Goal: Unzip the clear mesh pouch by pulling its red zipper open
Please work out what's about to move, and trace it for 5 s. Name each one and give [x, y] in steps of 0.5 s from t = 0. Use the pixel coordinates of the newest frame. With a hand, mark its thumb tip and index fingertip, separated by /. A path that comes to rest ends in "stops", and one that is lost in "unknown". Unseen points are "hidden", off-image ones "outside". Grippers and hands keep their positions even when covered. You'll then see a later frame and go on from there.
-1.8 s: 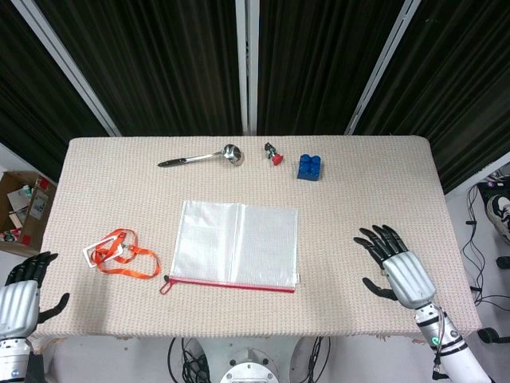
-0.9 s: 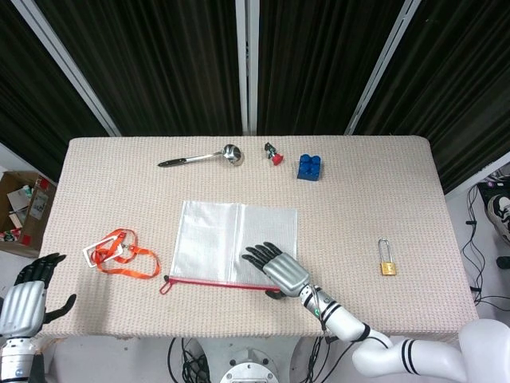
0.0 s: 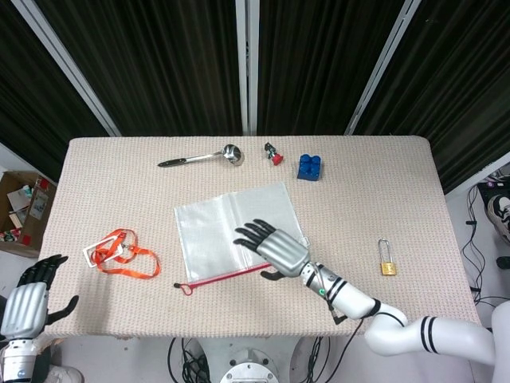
left hand: [77, 297]/[68, 258] [77, 302]/[67, 263] [78, 304]/[69, 266] [79, 304]/[69, 267] [80, 305]/[70, 267] [79, 306]/[69, 268] [80, 305]/[69, 267] [91, 299]/[82, 260] [137, 276]/[134, 239] [178, 268]/[182, 237] [193, 270]/[196, 243]
right hand: [261, 273]/[234, 242] [214, 286]/[189, 269] [194, 292]/[175, 280] [195, 298]/[174, 278] [195, 302]/[172, 276] [195, 302]/[169, 276] [193, 302]/[167, 275] [188, 300]/[167, 278] [191, 290]/[178, 278] [195, 281]/[183, 268] [193, 276]/[181, 263]

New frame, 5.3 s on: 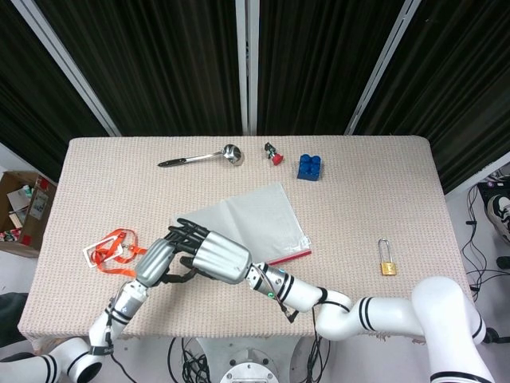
clear mesh pouch with red zipper: [241, 231] [241, 231] [239, 232] [238, 232] [236, 233] [235, 237] [237, 243] [233, 242] [228, 240] [223, 238] [225, 237]
left hand: [195, 270]/[196, 246] [196, 269]/[197, 248] [193, 270]/[196, 249] [193, 264]/[196, 251] [190, 259]/[191, 252] [184, 257]/[184, 251] [178, 255]/[178, 248] [169, 247]/[169, 240] [157, 238]/[156, 230] [151, 233]/[150, 225] [152, 234]/[151, 226]
right hand: [194, 273]/[181, 260] [192, 272]/[180, 259] [193, 275]/[181, 262] [199, 274]/[189, 262] [202, 269]/[194, 260] [203, 266]/[198, 259] [206, 264]/[202, 259] [218, 263]/[214, 257] [235, 264]/[233, 258] [271, 277]/[267, 270] [295, 282]/[293, 275]

